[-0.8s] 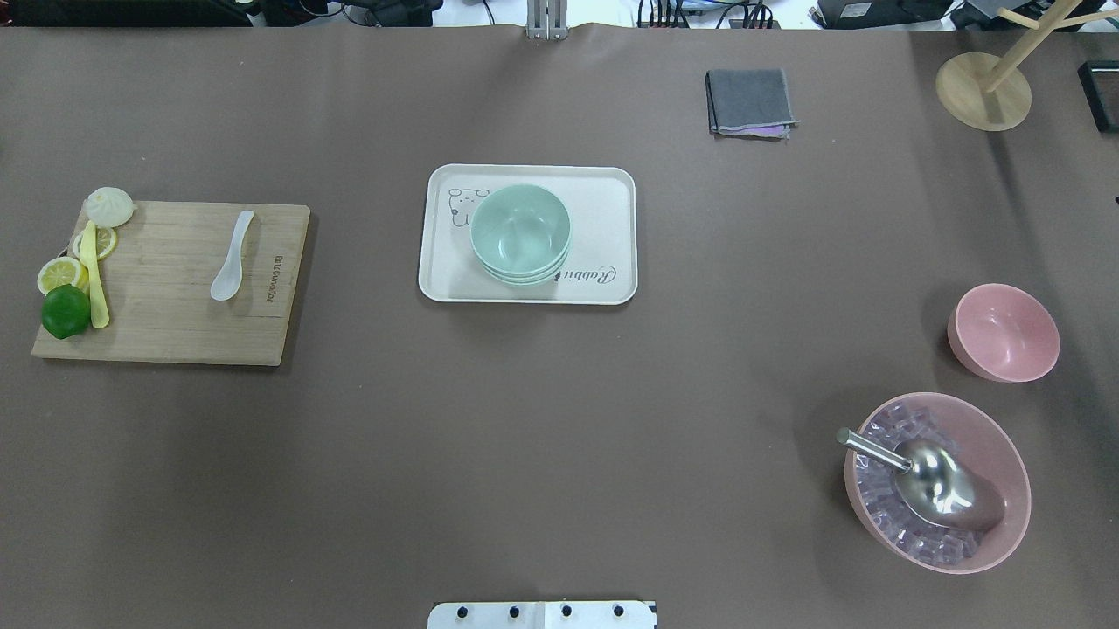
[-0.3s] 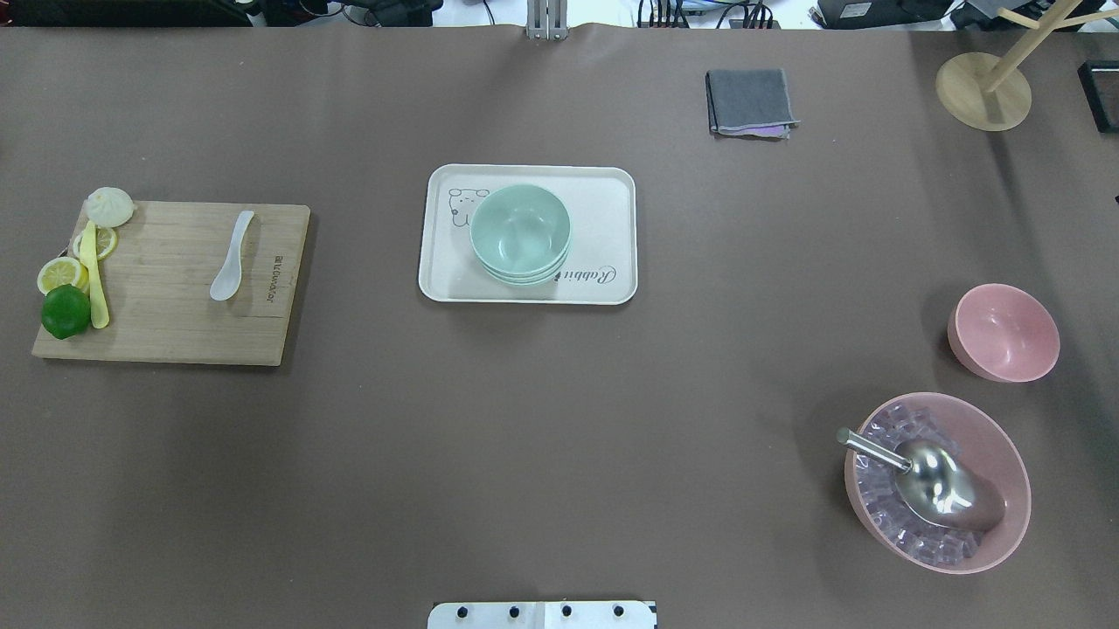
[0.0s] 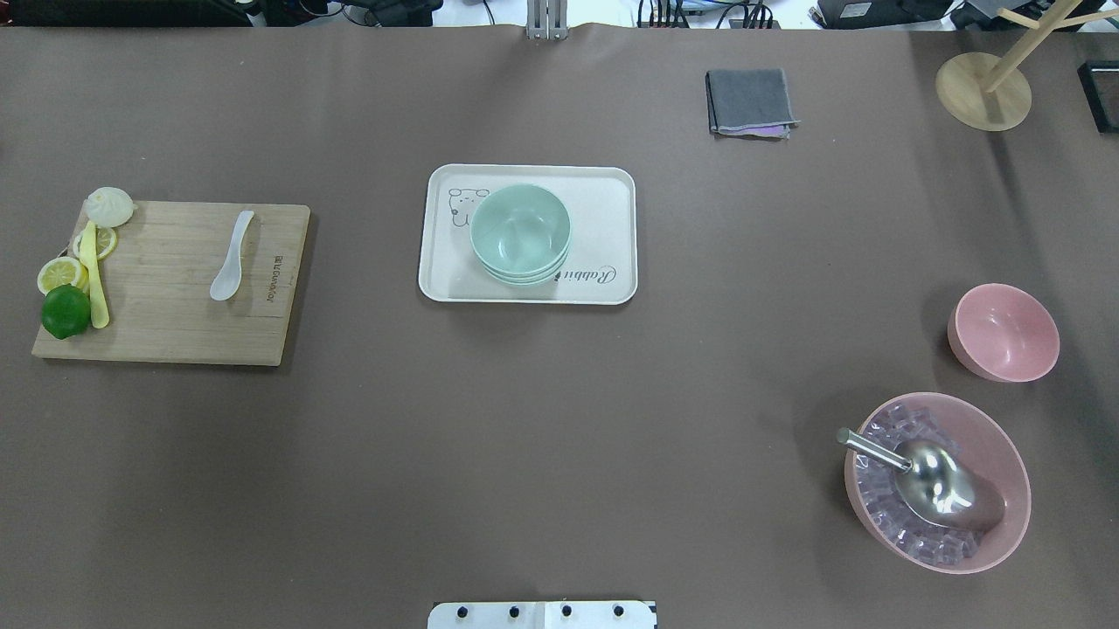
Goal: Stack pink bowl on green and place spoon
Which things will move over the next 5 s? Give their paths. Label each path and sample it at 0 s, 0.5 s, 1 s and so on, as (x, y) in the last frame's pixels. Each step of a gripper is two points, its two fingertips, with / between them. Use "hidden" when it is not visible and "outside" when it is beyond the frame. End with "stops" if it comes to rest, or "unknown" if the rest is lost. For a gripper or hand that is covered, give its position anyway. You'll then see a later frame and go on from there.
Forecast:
small pink bowl: (1004, 332) (1004, 332) (1004, 332) (1004, 332) (1004, 332) (1004, 332) (1004, 332) (964, 306) (838, 204) (620, 181) (515, 192)
robot's left gripper: outside outside outside outside outside outside outside outside outside/(35, 211) (63, 219)/(129, 219) (97, 224)/(163, 223)
robot's right gripper: outside outside outside (1116, 212)/outside (1066, 278)/(1117, 263) (1039, 319)/(1089, 303) (1010, 328)/(1048, 317) (1009, 317)/(1012, 317) (876, 207)/(878, 208) (653, 193)/(656, 194) (557, 216)/(559, 217)

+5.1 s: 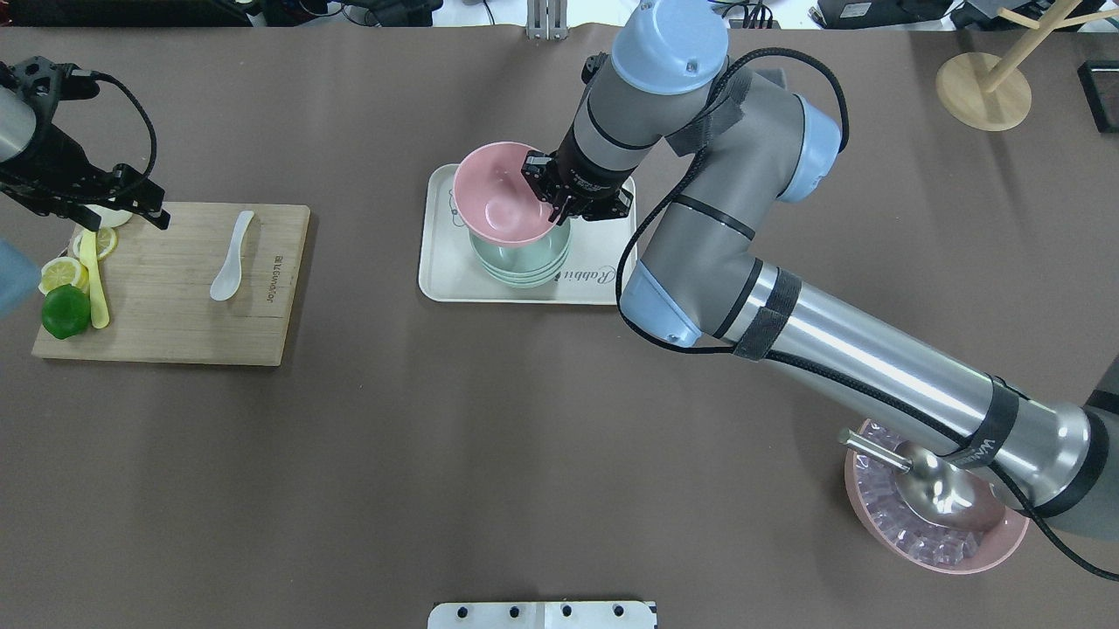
small pink bowl: (507, 194) (518, 222) stops
white ceramic spoon: (231, 259) (231, 259) (237, 259) (244, 260) (272, 248) (401, 209) (478, 204) (504, 209) stops
robot's left gripper: (103, 225)/(168, 225) (167, 233)/(229, 234) (200, 230)/(253, 233) (228, 244)/(256, 245) (273, 230)/(282, 230) (393, 180)/(403, 178) (484, 187)/(496, 184) (443, 202)/(475, 194) (197, 197)/(256, 197) outside/(1, 184) outside
robot's right gripper: (556, 218)/(558, 219) (553, 221)/(592, 237) (591, 205)/(656, 231) (625, 197)/(690, 223) (682, 173)/(746, 199) (827, 151)/(887, 172) (912, 178)/(971, 189) (933, 181)/(992, 191) (974, 201)/(1033, 201) (1053, 206)/(1112, 199) (1082, 201)/outside

